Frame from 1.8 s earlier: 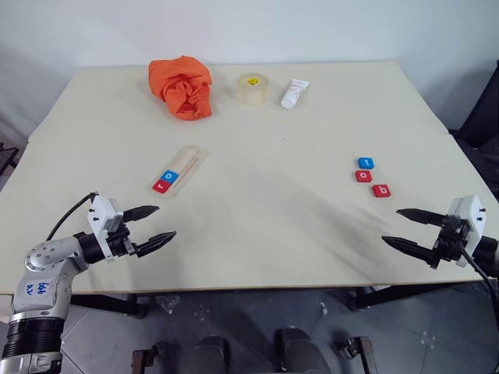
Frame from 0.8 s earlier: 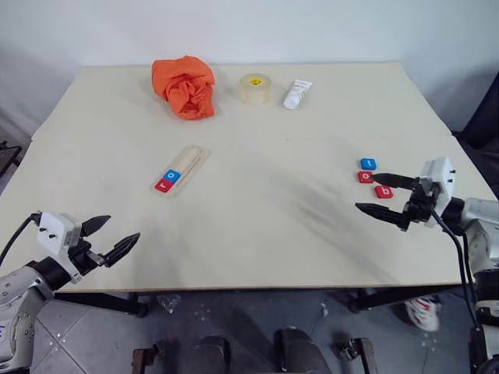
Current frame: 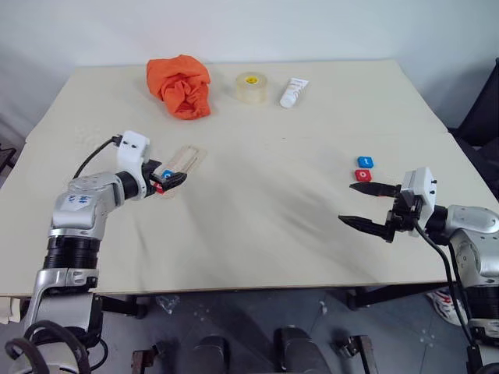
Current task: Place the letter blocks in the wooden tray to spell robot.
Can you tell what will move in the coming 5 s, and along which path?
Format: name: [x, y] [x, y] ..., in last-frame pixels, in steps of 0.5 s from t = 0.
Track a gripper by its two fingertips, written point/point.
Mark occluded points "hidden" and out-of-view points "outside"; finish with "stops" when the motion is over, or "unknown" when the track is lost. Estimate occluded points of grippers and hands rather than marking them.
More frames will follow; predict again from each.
wooden tray: [178, 171] [180, 170] [210, 178] [240, 187] [279, 196] [294, 220] [298, 229] stops
red letter r block: [160, 186] [161, 185] [188, 189] [214, 193] [249, 199] [262, 217] [266, 224] [265, 226] stops
blue letter o block: [168, 176] [169, 176] [198, 182] [227, 188] [264, 196] [277, 216] [281, 224] [281, 226] stops
blue letter t block: [365, 162] [366, 163] [370, 164] stops
left gripper: [162, 163]/[187, 175] [162, 173]/[186, 182] [191, 177]/[211, 191] [220, 181]/[235, 200] [257, 187]/[267, 210] [272, 205]/[279, 232] [270, 210]/[275, 240] [253, 207]/[259, 240] [237, 204]/[243, 240] [231, 201]/[237, 239] [230, 198]/[239, 235]
right gripper: [349, 185]/[338, 217] [358, 188]/[345, 218] [360, 189]/[346, 220] [361, 191]/[347, 221] [366, 197]/[351, 228] [377, 206]/[359, 236] [387, 206]/[367, 234] [402, 201]/[377, 221] [417, 195]/[387, 209] [418, 194]/[387, 203] [409, 188]/[379, 194]

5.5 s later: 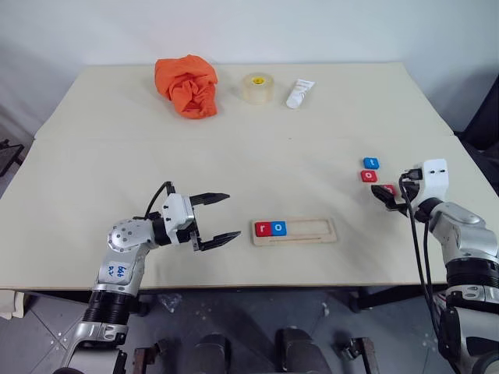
red letter b block: [387, 191] [387, 191] [374, 215] [367, 227] [366, 228] [364, 227] [347, 216] [315, 221] [298, 227] stops
left gripper: [230, 196]/[241, 232] [230, 195]/[241, 231] [232, 198]/[240, 234] [232, 198]/[241, 234] [232, 197]/[242, 233] [231, 198]/[242, 234] [230, 200]/[241, 235] [230, 208]/[239, 244] [230, 215]/[237, 252] stops
right gripper: [400, 182]/[371, 185] [396, 186]/[377, 189] [384, 210]/[364, 212] [381, 216]/[353, 222] [378, 212]/[358, 233] [367, 217]/[361, 238] [347, 209]/[344, 225] [315, 213]/[314, 230] [296, 219]/[298, 235] [291, 213]/[295, 238] [296, 206]/[299, 238]

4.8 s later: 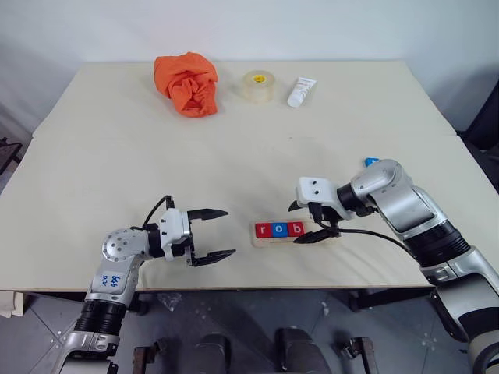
red letter o block: hidden [371, 177] [371, 176] [369, 176] [368, 176] [366, 175] [372, 179] [375, 199] [366, 224] stops
left gripper: [228, 213]/[236, 250] [232, 208]/[240, 246] [237, 206]/[243, 243] [240, 208]/[244, 245] [240, 211]/[245, 249] [240, 214]/[245, 253] [238, 215]/[243, 253] [236, 212]/[240, 250] [235, 208]/[239, 246] [234, 209]/[239, 247] [232, 212]/[239, 249]
right gripper: [288, 210]/[293, 242] [349, 183]/[336, 210] [412, 185]/[383, 202] [419, 191]/[387, 202] [401, 182]/[370, 191] [383, 173]/[353, 180] [382, 176]/[361, 180] [385, 197]/[366, 199] [378, 220]/[353, 226] [371, 214]/[348, 231] [362, 209]/[355, 237]

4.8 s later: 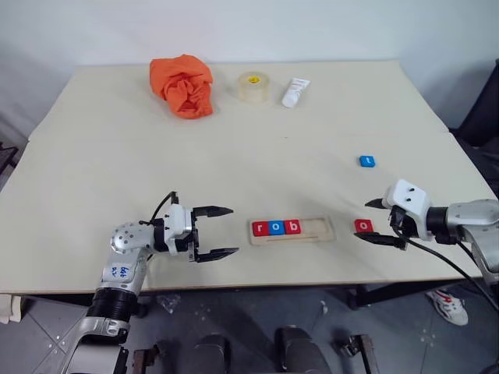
red letter o block: [363, 226] [368, 228] [368, 224] [318, 223] [315, 225] [314, 227] [313, 227] [310, 228] [310, 228] [310, 228] [306, 227]
blue letter t block: [367, 161] [373, 163] [373, 163] [377, 164] [375, 164] [376, 164] [375, 164] [374, 164] [375, 164] [376, 164] [371, 162]
right gripper: [364, 205]/[353, 234] [359, 215]/[359, 243] [363, 216]/[361, 231] [312, 213]/[313, 231] [308, 212]/[310, 238] [310, 209]/[312, 240] [323, 214]/[323, 223] [317, 218]/[317, 221] [358, 205]/[346, 213] [411, 189]/[385, 202] [414, 170]/[384, 178]

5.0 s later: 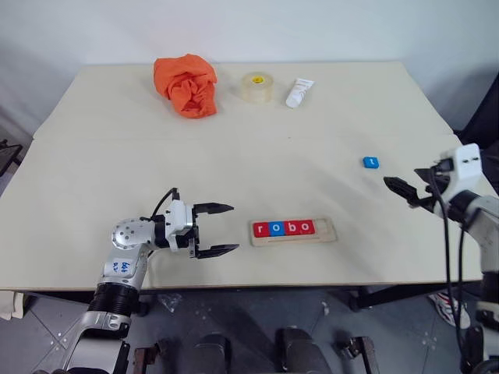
blue letter t block: [371, 162] [369, 161] [368, 161] [365, 161] [365, 179] [364, 203] [364, 227] [363, 226] [363, 226] [360, 226] [339, 217]
left gripper: [234, 208]/[239, 245] [231, 212]/[237, 249] [229, 211]/[237, 249] [229, 211]/[237, 249] [230, 211]/[238, 249] [232, 212]/[239, 250] [235, 213]/[239, 251] [237, 212]/[241, 250] [233, 216]/[238, 254] stops
right gripper: [414, 170]/[384, 178] [387, 161]/[358, 166] [378, 162]/[349, 165] [375, 163]/[356, 165] [376, 183]/[355, 184] [379, 207]/[351, 208] [382, 232]/[347, 233] [387, 214]/[363, 235] [371, 210]/[363, 240] [363, 217]/[360, 236] [341, 209]/[339, 226]

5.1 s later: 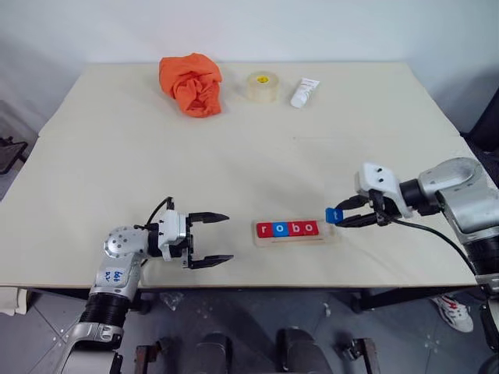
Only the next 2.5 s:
blue letter t block: [334, 215] [330, 223] [327, 223] [324, 224] [325, 227] [326, 228]
right gripper: [336, 207]/[334, 224] [330, 215]/[331, 231] [329, 210]/[330, 223] [329, 205]/[330, 213] [322, 212]/[322, 215] [320, 210]/[320, 212]

